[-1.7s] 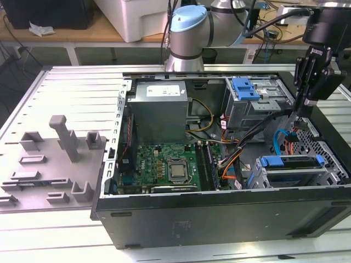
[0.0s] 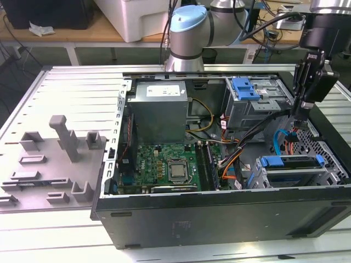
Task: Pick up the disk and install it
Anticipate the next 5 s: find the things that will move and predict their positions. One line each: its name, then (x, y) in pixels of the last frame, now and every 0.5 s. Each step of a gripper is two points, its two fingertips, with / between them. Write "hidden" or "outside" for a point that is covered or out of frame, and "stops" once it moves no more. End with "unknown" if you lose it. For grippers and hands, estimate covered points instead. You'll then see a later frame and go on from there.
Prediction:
gripper: (298, 114)/(301, 118) (298, 115)/(301, 119) (298, 117)/(302, 120) (298, 119)/(302, 122) (298, 120)/(302, 123) (299, 122)/(300, 122) (299, 122)/(300, 123) (298, 122)/(299, 123) (297, 123)/(298, 124) stops

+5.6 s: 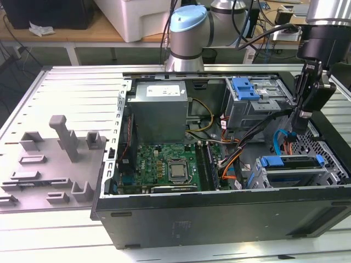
black SATA power connector: (299, 131) (299, 133) (299, 134) (298, 135) (299, 137) (300, 138) (300, 139) stops
gripper: (299, 126)/(300, 127) (299, 127)/(300, 128) (300, 128)/(301, 129) (299, 129)/(299, 131) (299, 132)/(300, 133) (301, 134)/(302, 136) (302, 136)/(303, 138) (302, 136)/(303, 138) (303, 134)/(304, 136) stops

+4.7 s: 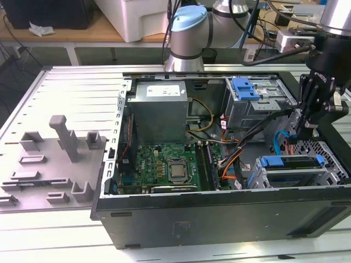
black SATA power connector: (302, 139) (302, 141) (302, 143) (303, 145) (303, 147) (303, 147) (304, 148) (304, 149) stops
gripper: (303, 131)/(304, 134) (304, 133)/(305, 135) (305, 136)/(306, 139) (305, 140)/(306, 142) (304, 140)/(305, 143) (304, 140)/(305, 143) (304, 141)/(306, 143) (304, 141)/(306, 144) (305, 144)/(307, 146) stops

